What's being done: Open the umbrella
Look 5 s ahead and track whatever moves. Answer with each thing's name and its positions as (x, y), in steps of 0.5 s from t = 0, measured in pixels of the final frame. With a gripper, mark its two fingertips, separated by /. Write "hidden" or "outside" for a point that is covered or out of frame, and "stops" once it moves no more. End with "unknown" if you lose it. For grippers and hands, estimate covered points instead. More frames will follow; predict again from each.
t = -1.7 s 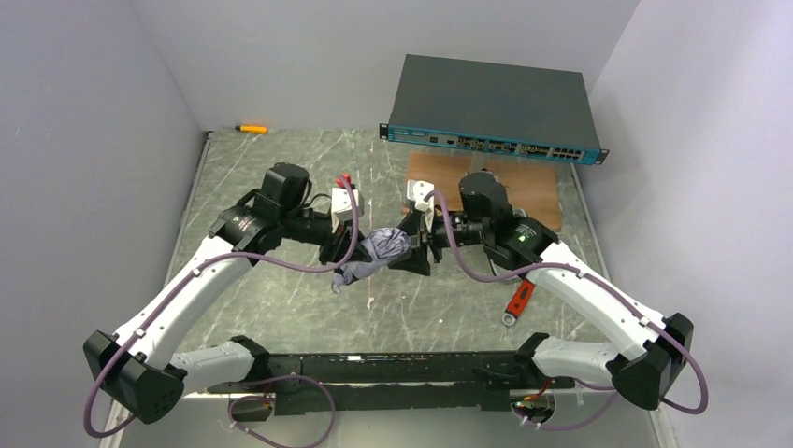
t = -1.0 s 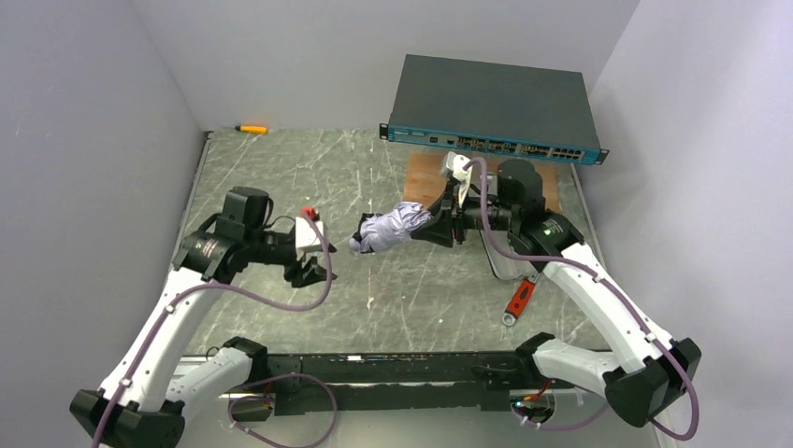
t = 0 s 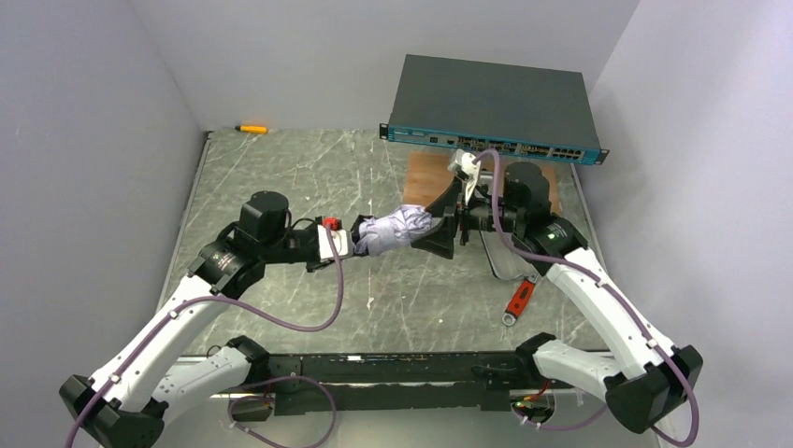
lavender folding umbrella with black lining: (392, 230) (380, 238) (372, 236) (372, 238) (372, 247) (366, 250) (370, 249) (382, 250) (399, 234) (377, 192) (369, 192)
robot's left gripper: (355, 242)/(356, 253) (352, 240)/(352, 252) (353, 225)/(354, 238) (353, 227)/(354, 240) (354, 226)/(355, 240) (349, 227)/(349, 241) (339, 217)/(342, 231) (307, 174)/(332, 216) (269, 158)/(308, 188) (346, 208)/(356, 237) (363, 210)/(367, 228)
robot's right gripper: (412, 241)/(422, 213) (415, 251)/(426, 215) (395, 274)/(402, 235) (384, 261)/(396, 223) (373, 274)/(379, 236) (367, 270)/(373, 234) (377, 257)/(378, 254) (403, 274)/(404, 268) (417, 268)/(419, 263) (380, 243)/(381, 238) (368, 245)/(368, 241)

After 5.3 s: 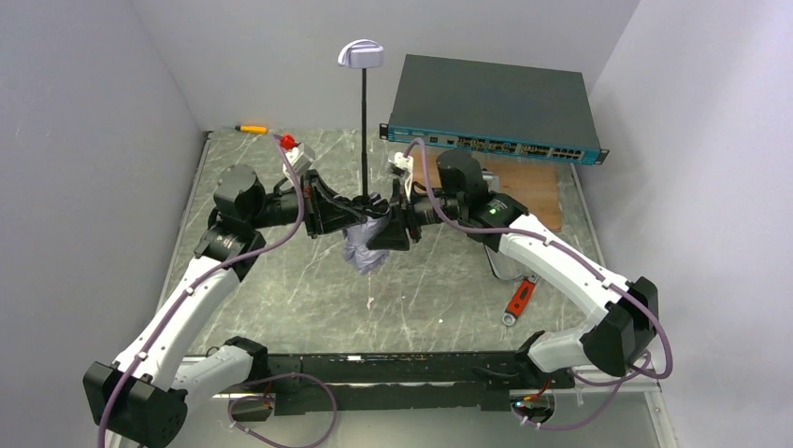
lavender folding umbrella with black lining: (365, 192) (351, 161) (353, 155) (388, 200) (426, 251) (433, 258) (434, 259) (421, 261) (421, 258) (409, 264) (374, 253)
robot's left gripper: (365, 215)/(366, 216) (357, 180)/(357, 182) (355, 172)/(355, 175) (290, 152)/(311, 180) (287, 189)/(295, 231) (335, 231)/(325, 261) (328, 243)/(324, 255) (286, 235)/(285, 245) (285, 208)/(282, 237) (338, 206)/(335, 250) (391, 248)/(382, 275)
robot's right gripper: (367, 244)/(370, 232) (368, 217)/(375, 189) (346, 206)/(347, 200) (416, 235)/(420, 225) (474, 279)/(476, 267) (477, 276)/(478, 264) (478, 274)/(479, 262) (480, 277)/(482, 265) (477, 275)/(480, 264) (455, 289)/(457, 279) (426, 288)/(427, 278)

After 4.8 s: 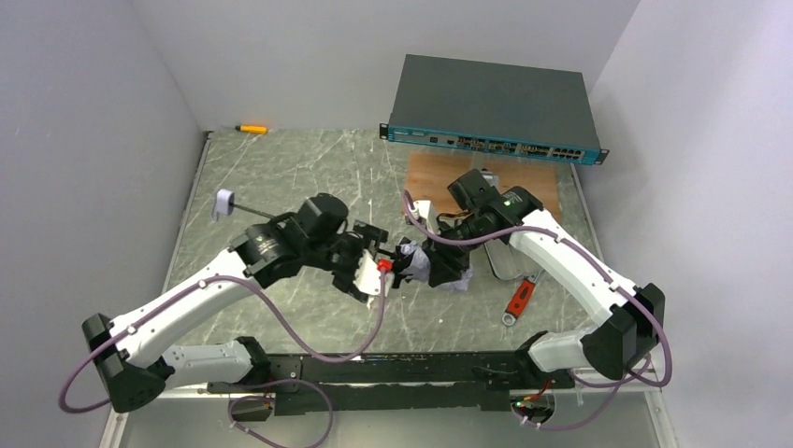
lavender folding umbrella with black lining: (378, 252) (366, 255) (360, 250) (354, 247) (363, 244) (361, 248) (359, 250) (359, 250) (361, 248) (360, 259) (363, 245)
robot's left gripper: (386, 242)/(374, 278) (385, 259)/(385, 261) (370, 258)/(370, 260) (369, 263)/(369, 264) (365, 213)/(362, 245) (384, 238)/(377, 264) (400, 267)/(394, 282) (397, 269)/(395, 274) (396, 266)/(393, 275) (391, 282)/(391, 282) (387, 295)/(370, 326)
robot's right gripper: (430, 283)/(431, 274) (426, 294)/(428, 272) (435, 285)/(442, 238) (418, 283)/(420, 241) (421, 280)/(422, 264) (416, 277)/(420, 266) (412, 279)/(415, 269) (411, 278)/(415, 270) (409, 273)/(413, 266) (409, 267)/(412, 262) (409, 252)/(412, 249)

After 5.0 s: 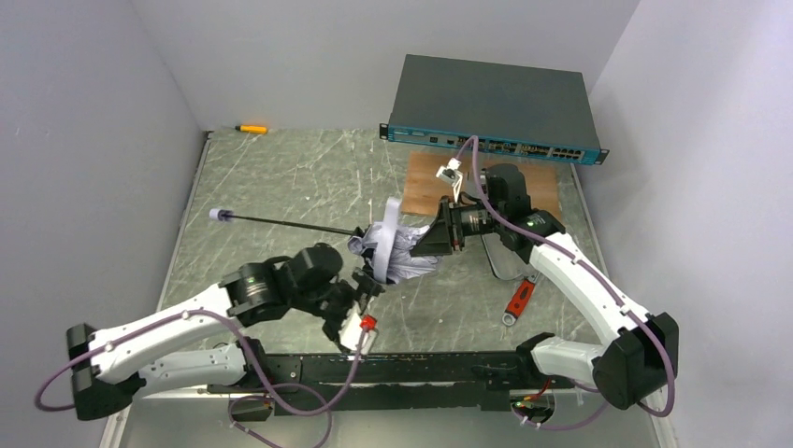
lavender folding umbrella with black lining: (363, 244) (378, 256) (372, 247) (366, 238) (367, 244) (371, 251) (375, 248) (377, 223) (350, 218) (340, 222) (337, 234)
robot's left gripper: (384, 292)/(366, 328) (336, 218)/(340, 257) (345, 237)/(345, 238) (340, 207)/(340, 208) (347, 211)/(347, 211) (368, 212)/(367, 212) (377, 203)/(365, 211) (312, 154)/(330, 199) (336, 133)/(355, 170) (368, 155)/(368, 157) (319, 155)/(320, 156)
robot's right gripper: (410, 251)/(413, 247) (419, 261)/(422, 253) (424, 269)/(428, 250) (422, 267)/(430, 238) (427, 256)/(432, 225) (365, 248)/(370, 230) (364, 238)/(365, 236) (377, 190)/(378, 188) (357, 194)/(358, 192) (350, 193)/(351, 190) (387, 203)/(411, 161)

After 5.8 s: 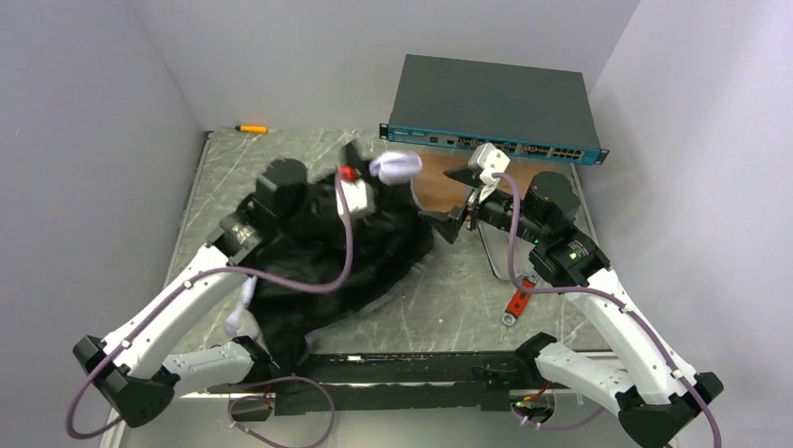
lavender folding umbrella with black lining: (332, 254) (352, 250) (372, 247) (385, 248) (387, 250) (387, 240) (383, 233) (378, 230) (374, 230) (370, 236) (369, 239)
robot's left gripper: (389, 218)/(389, 219) (391, 212)/(391, 213) (382, 161)/(383, 162) (416, 186)/(416, 188) (429, 192)/(429, 193) (336, 131)/(352, 159) (386, 194)/(390, 219) (392, 207)/(396, 224) (394, 196)/(399, 211) (392, 199)/(394, 203) (388, 209)/(390, 215)
robot's right gripper: (419, 211)/(443, 173) (421, 223)/(442, 185) (422, 227)/(443, 190) (417, 232)/(433, 199) (392, 220)/(399, 205) (395, 205)/(397, 202) (389, 178)/(391, 175) (384, 182)/(385, 179) (377, 183)/(379, 180) (373, 180)/(375, 177) (374, 189)/(375, 187)

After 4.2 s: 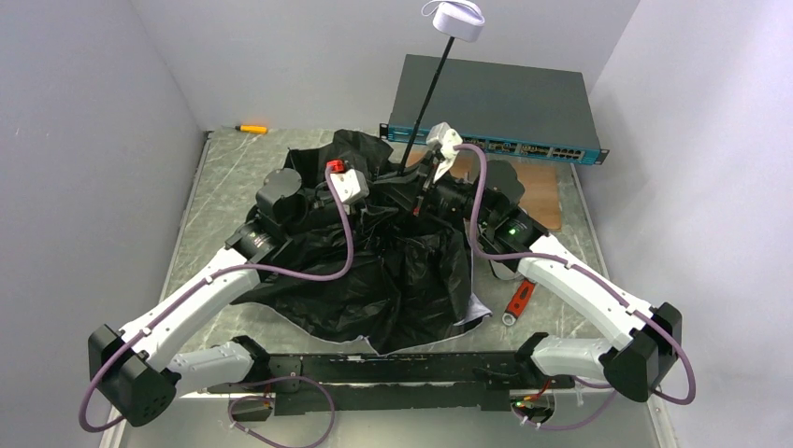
lavender folding umbrella with black lining: (372, 231) (369, 240) (369, 239) (354, 244) (347, 263) (349, 269) (340, 274) (330, 274) (328, 269) (329, 259) (334, 244)
robot's left gripper: (392, 193)/(398, 209) (387, 208)/(389, 213) (388, 205)/(391, 212) (353, 195)/(359, 227) (375, 174)/(378, 190) (386, 185)/(388, 205) (390, 196)/(390, 196) (375, 228)/(375, 228) (374, 228)/(374, 228) (368, 223)/(368, 223) (352, 197)/(352, 197)
robot's right gripper: (374, 182)/(376, 180) (372, 189)/(374, 186) (376, 186)/(377, 184) (378, 197)/(379, 194) (361, 223)/(362, 220) (358, 228)/(359, 225) (368, 233)/(377, 207) (394, 263)/(396, 252) (374, 259)/(374, 246) (399, 265)/(401, 239) (422, 276)/(426, 248)

